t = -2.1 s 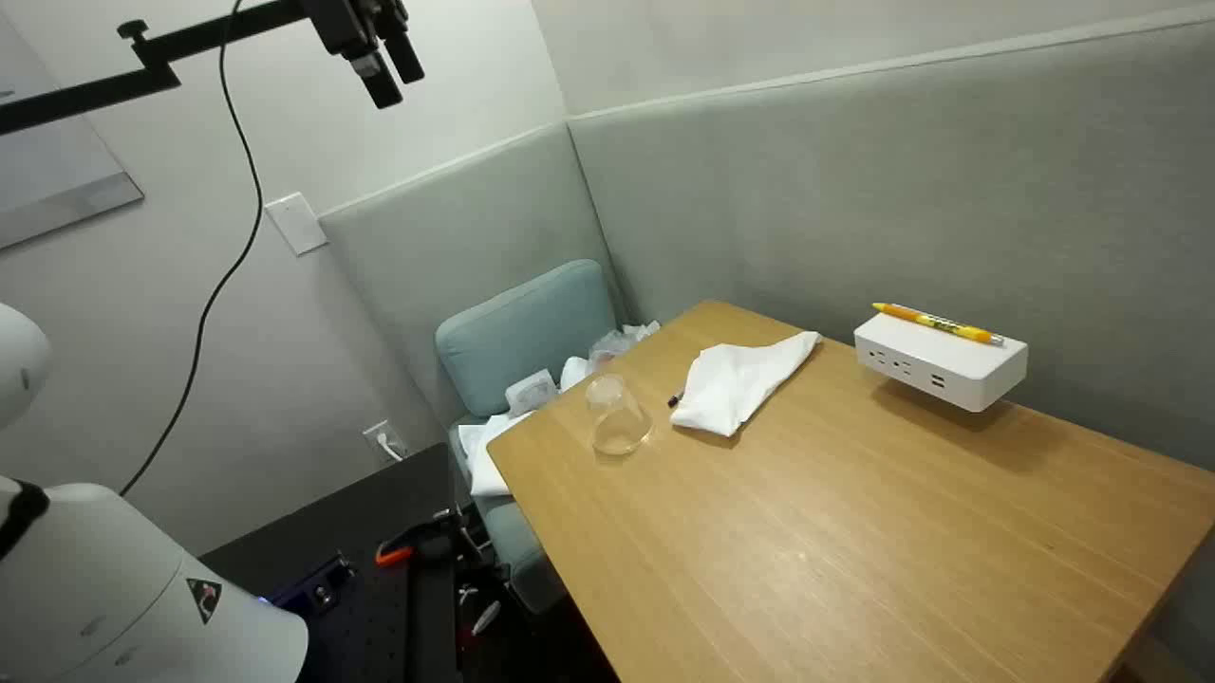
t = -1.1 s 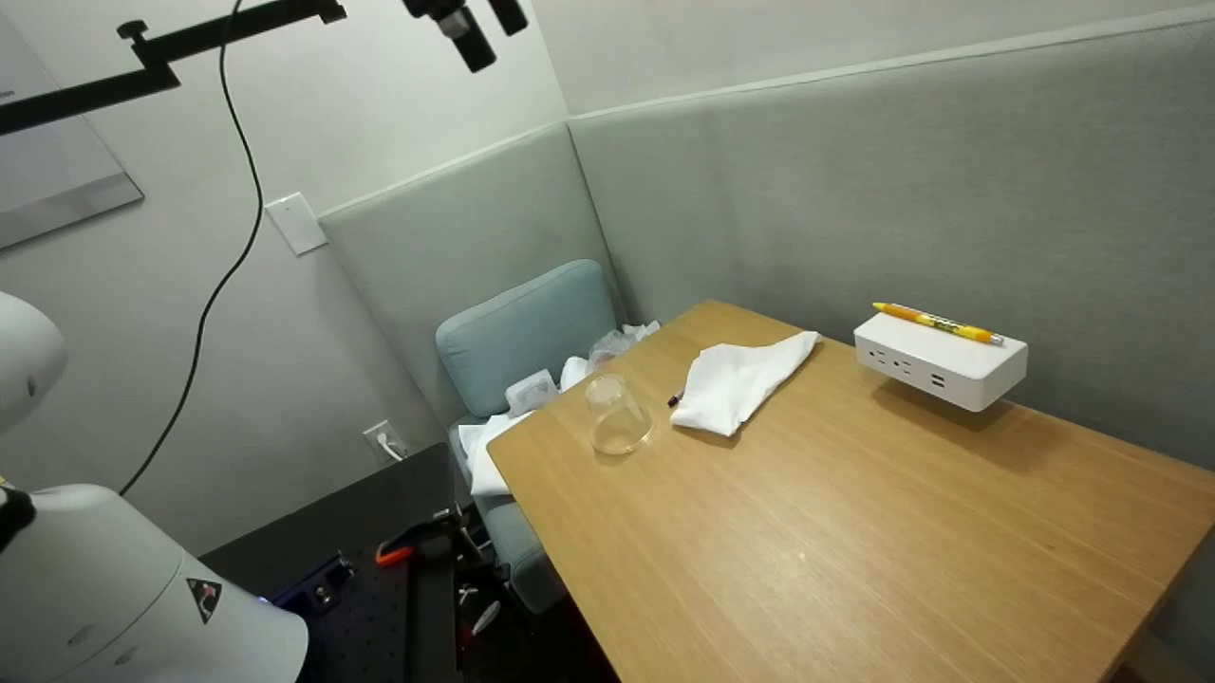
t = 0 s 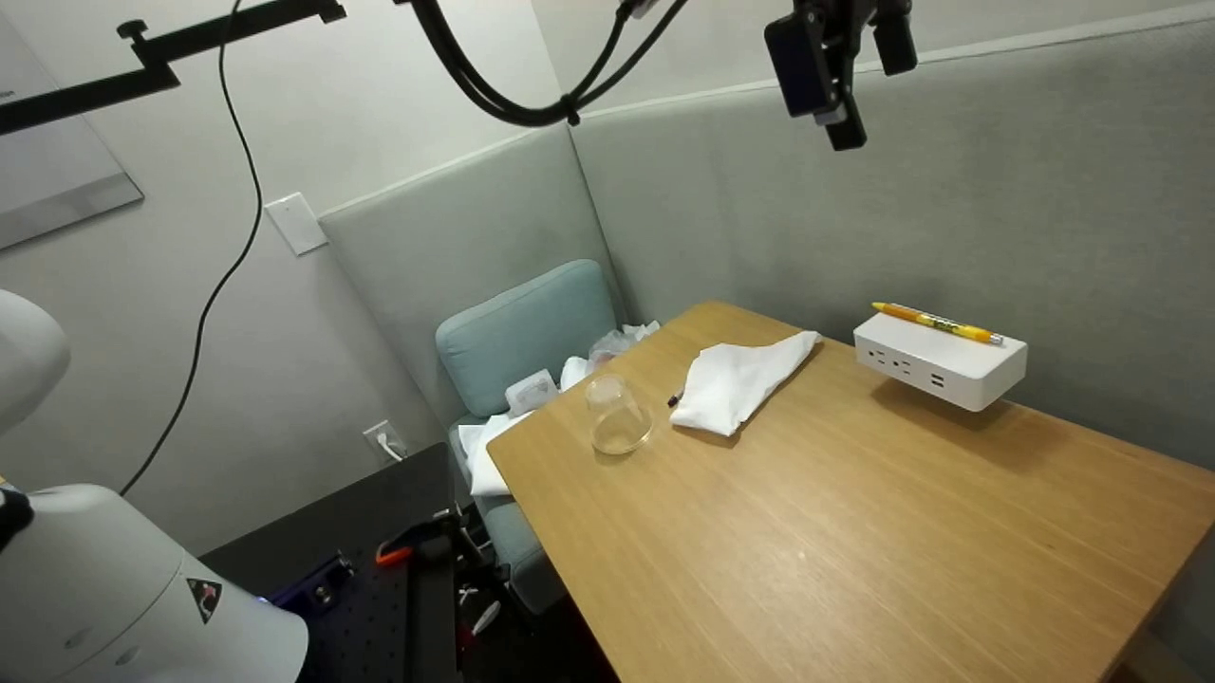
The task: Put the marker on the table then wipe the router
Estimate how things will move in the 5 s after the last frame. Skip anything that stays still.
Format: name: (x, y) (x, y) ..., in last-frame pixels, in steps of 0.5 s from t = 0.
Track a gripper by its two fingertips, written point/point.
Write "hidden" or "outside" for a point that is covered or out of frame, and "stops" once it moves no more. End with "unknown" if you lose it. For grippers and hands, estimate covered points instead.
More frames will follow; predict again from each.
yellow pen: (938, 324) (938, 324) (938, 324) (938, 324) (938, 324) (938, 324) (930, 333) (918, 328) (907, 316) (828, 361) (751, 459)
gripper: (859, 141)/(903, 69) (860, 189)/(905, 121) (889, 266)/(932, 202) (904, 310)/(944, 250) (909, 332)/(950, 275) (906, 346)/(946, 292) (907, 351)/(931, 321) (922, 329)/(926, 324) (903, 317)/(908, 311) (822, 363)/(828, 357) (736, 461)/(742, 454)

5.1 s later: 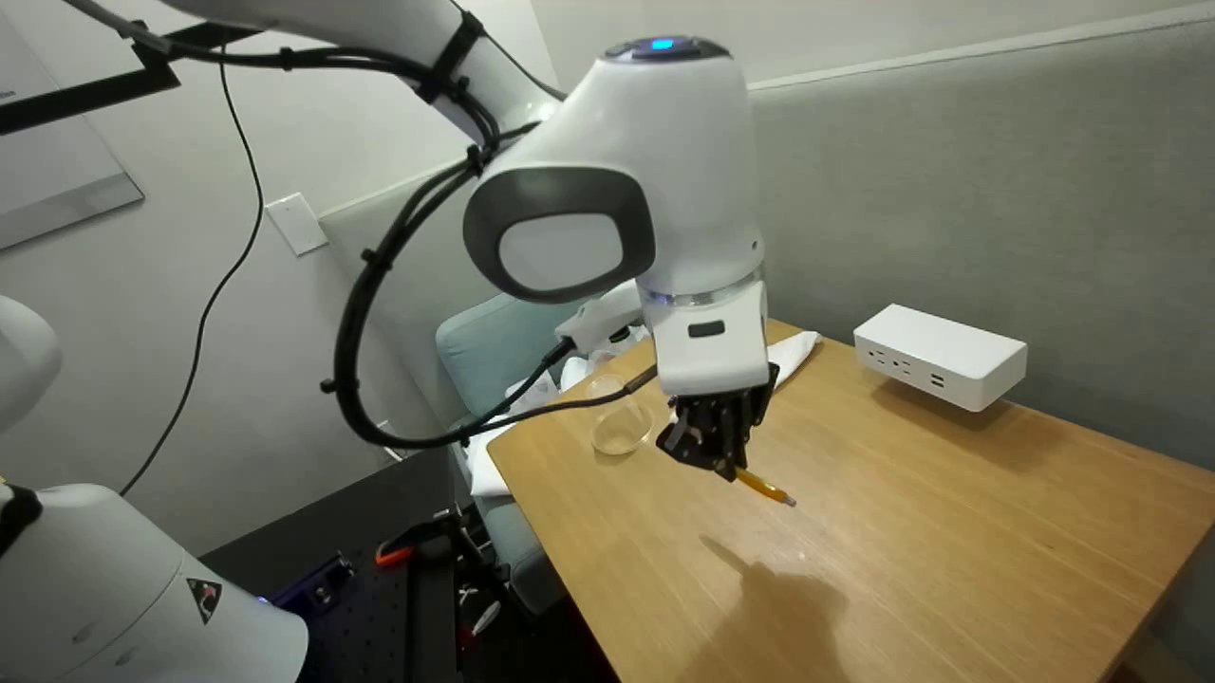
yellow pen: (740, 472) (738, 501) (735, 529) stops
white paper towel: (737, 381) (737, 381) (737, 381) (737, 381) (737, 381) (737, 381) (737, 381) (737, 381) (736, 380) (738, 376) (774, 352)
gripper: (731, 473)/(737, 466) (729, 507)/(735, 500) (715, 531)/(740, 507) (709, 489)/(758, 431) (731, 416)/(766, 357) (736, 404)/(757, 354) (739, 410)/(758, 359) (721, 415)/(734, 368) (713, 417)/(719, 388) (718, 402)/(719, 399) (760, 362)/(760, 362)

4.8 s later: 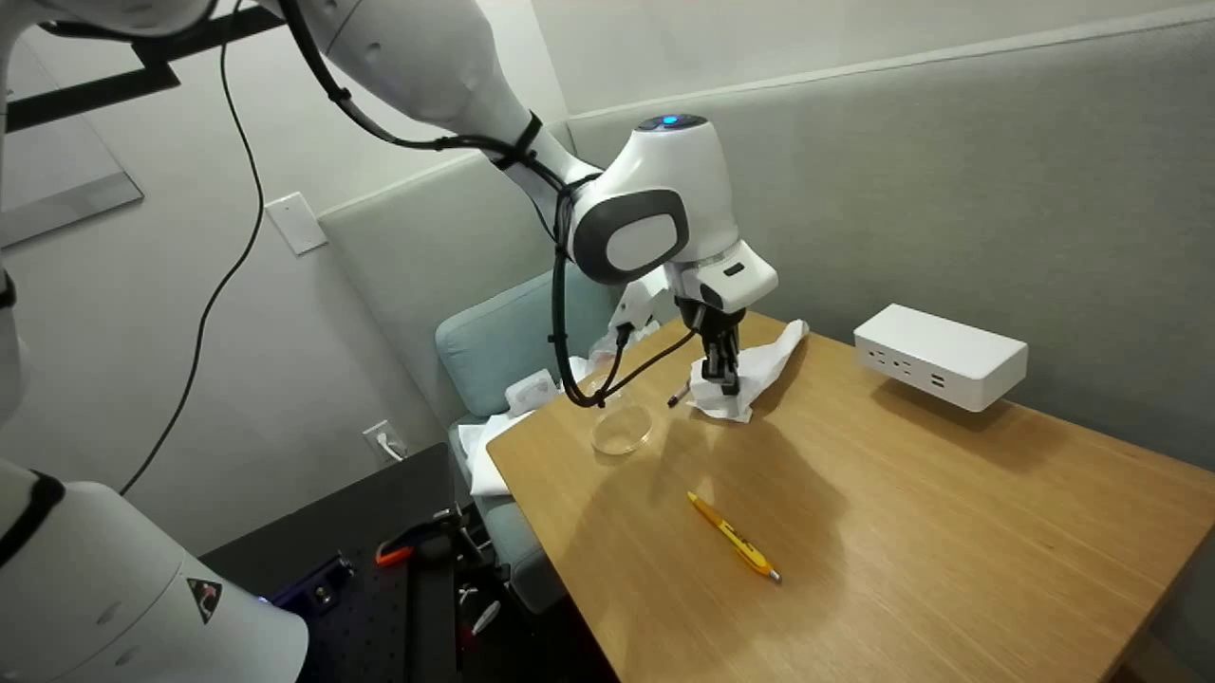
white paper towel: (744, 374) (816, 322) (837, 311) (889, 316) (921, 321) (936, 330) (986, 358) (992, 360) (907, 331) (798, 335) (708, 367)
gripper: (734, 390)/(734, 390) (799, 317)/(799, 316) (813, 311)/(813, 311) (868, 312)/(868, 311) (884, 314)/(884, 314) (892, 343)/(892, 343) (940, 379)/(940, 378) (949, 384)/(950, 383) (858, 329)/(858, 328) (772, 315)/(772, 315) (691, 361)/(691, 361)

